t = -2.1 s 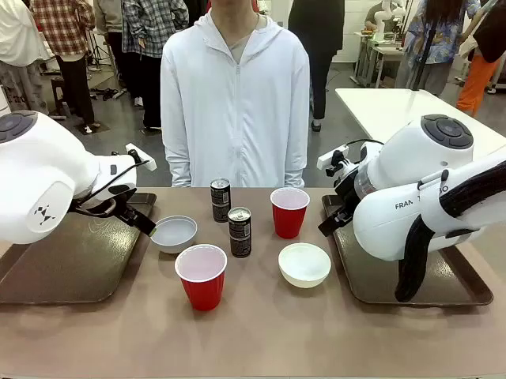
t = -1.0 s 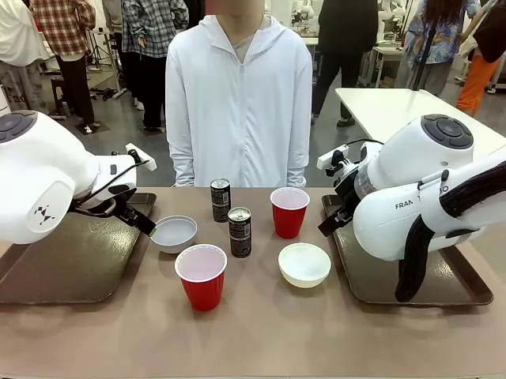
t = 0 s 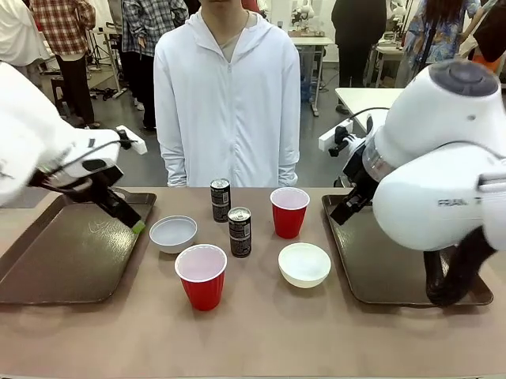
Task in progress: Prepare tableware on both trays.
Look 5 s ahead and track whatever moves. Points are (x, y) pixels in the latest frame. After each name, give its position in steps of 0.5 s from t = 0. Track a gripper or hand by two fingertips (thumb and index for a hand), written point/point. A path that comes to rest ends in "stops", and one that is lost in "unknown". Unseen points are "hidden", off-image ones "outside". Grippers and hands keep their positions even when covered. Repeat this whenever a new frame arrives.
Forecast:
black soda can: (221, 200) (221, 200) (221, 200) (221, 200) (221, 200) (221, 200) (221, 200) (221, 193) (224, 158) (227, 124) (231, 92)
hand on the right: outside outside outside outside outside outside outside (264, 156)/(263, 161) (255, 133)/(243, 140) (247, 111)/(224, 119) (245, 87)/(215, 96)
robot's left gripper: (137, 231)/(114, 212) (93, 242)/(70, 224) (95, 240)/(70, 225) (51, 203)/(35, 210) outside outside outside outside outside outside outside
robot's right gripper: (368, 198)/(339, 221) (402, 223)/(369, 245) (406, 223)/(373, 242) (446, 221)/(420, 209) (496, 208)/(484, 180) (500, 222)/(488, 194) stops

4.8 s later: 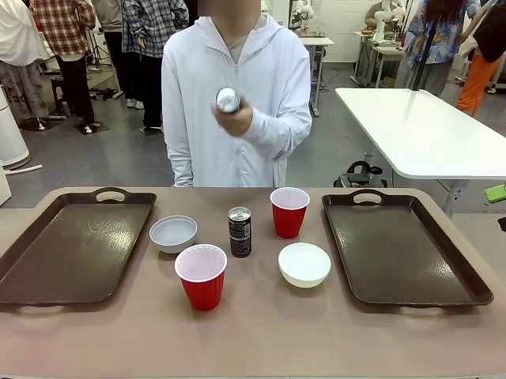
black soda can: (229, 103) (242, 88) (295, 128) (379, 182) (387, 190) (395, 197) stops
light gray bowl: (173, 235) (173, 235) (173, 235) (173, 235) (173, 235) (173, 235) (173, 235) (168, 229) (161, 222) (155, 216) (115, 205)
hand on the right: (242, 97)/(213, 107) (252, 82)/(226, 89) (290, 118)/(286, 120) (363, 179)/(389, 176) (356, 181)/(372, 179) (349, 184)/(356, 182) outside outside outside outside outside
robot's left gripper: outside (57, 205)/(34, 209) (143, 238)/(111, 229) (164, 233)/(131, 224) (165, 233)/(132, 224) (175, 226)/(143, 221) (172, 230)/(150, 228) (167, 232)/(153, 230) (157, 228)/(156, 228) (138, 214)/(136, 214) (96, 202)/(95, 202)

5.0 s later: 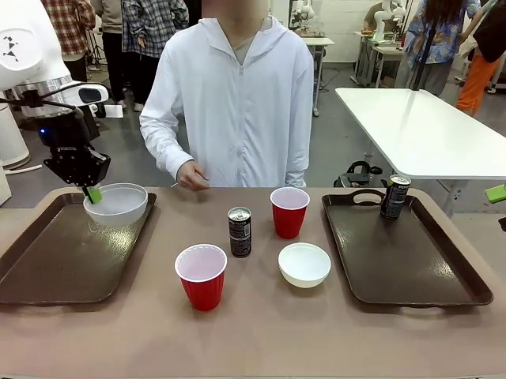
black soda can: (240, 232) (240, 232) (236, 230) (146, 207) (73, 205) stops
light gray bowl: (115, 205) (81, 200) (80, 197) (79, 197) (2, 251) (34, 250) (66, 248) (86, 254) stops
hand on the left: (208, 178)/(209, 187) (252, 209)/(230, 234) (248, 221)/(235, 232) (162, 200)/(139, 207) (84, 205)/(61, 212) outside outside outside outside outside outside
robot's left gripper: (96, 202)/(95, 202) (62, 197)/(60, 197) (62, 195)/(60, 195) (61, 195)/(60, 195) outside outside (44, 242)/(43, 242) (70, 251)/(68, 251) (78, 250)/(54, 246) (67, 245)/(38, 241) (60, 232)/(24, 226)

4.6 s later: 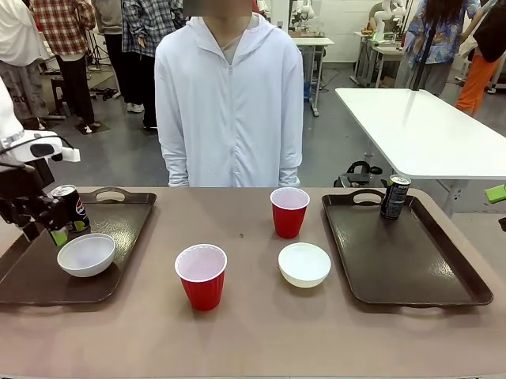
red plastic cup: (289, 212) (289, 212) (289, 212) (289, 212) (289, 212) (274, 179) (235, 96) (231, 98) (251, 155) (358, 211) (361, 212)
hand on the right: outside outside outside (277, 194)/(309, 211) (272, 202)/(304, 219) (265, 172)/(279, 188) (248, 95)/(221, 110) (246, 95)/(220, 108) (255, 145)/(256, 158) (342, 200)/(370, 201) (338, 200)/(372, 193)
robot's left gripper: (65, 241)/(31, 236) (60, 231)/(24, 225) (60, 231)/(24, 226) (60, 231)/(24, 226) (46, 210)/(19, 219) outside outside outside outside stops
robot's right gripper: (502, 226)/(488, 198) (502, 226)/(488, 198) (502, 226)/(488, 198) (502, 226)/(488, 198) (504, 221)/(480, 200) (428, 228)/(390, 217) (377, 241)/(338, 239) (379, 239)/(340, 235) (355, 234)/(319, 238) (372, 244)/(331, 254) (414, 251)/(368, 262)

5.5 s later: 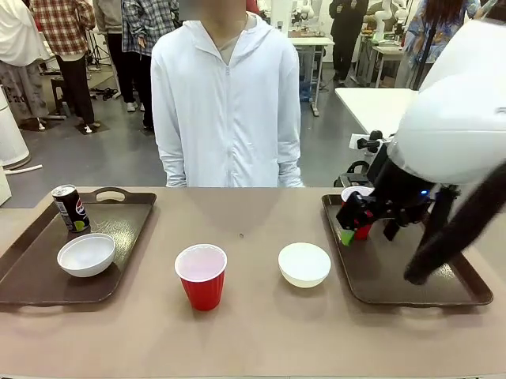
white bowl: (304, 265) (304, 265) (304, 265) (303, 265) (301, 268) (300, 272) (345, 267) (429, 246) (455, 241) (437, 229) (415, 246)
red plastic cup: (202, 276) (202, 276) (202, 276) (202, 276) (202, 276) (202, 276) (202, 276) (202, 276) (205, 240) (214, 133) (209, 116)
hand on the left: outside outside outside outside outside (206, 171)/(207, 181) (211, 196)/(195, 209) (224, 247)/(175, 265) (222, 222)/(180, 250) (233, 138)/(216, 153) (225, 124)/(210, 136)
robot's right gripper: (387, 238)/(346, 241) (356, 255)/(320, 259) (342, 262)/(315, 266) (326, 262)/(318, 263) (323, 263)/(321, 263) (320, 263)/(319, 264) (365, 262)/(364, 262) (464, 239)/(462, 239) (488, 239)/(486, 239) (468, 224)/(466, 224) (441, 244)/(439, 244)

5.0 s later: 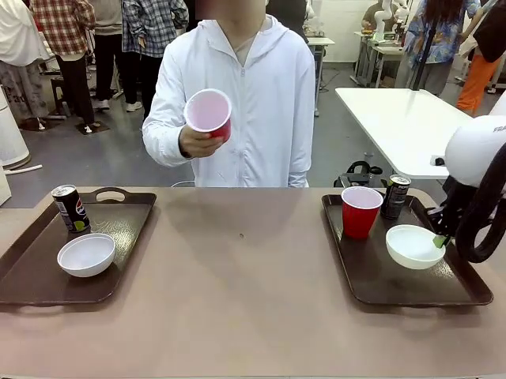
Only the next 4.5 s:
red plastic cup: (209, 116) (128, 187) (112, 204) stops
hand on the left: (225, 124)/(210, 136) (147, 183)/(121, 186) (127, 189)/(106, 188) outside outside outside outside outside outside outside
robot's right gripper: (441, 244)/(439, 244) (440, 249)/(427, 248) (453, 241)/(421, 239) (491, 247)/(448, 246) (503, 241)/(457, 239) (503, 244)/(456, 243) (501, 245)/(455, 241) outside/(490, 193) outside outside

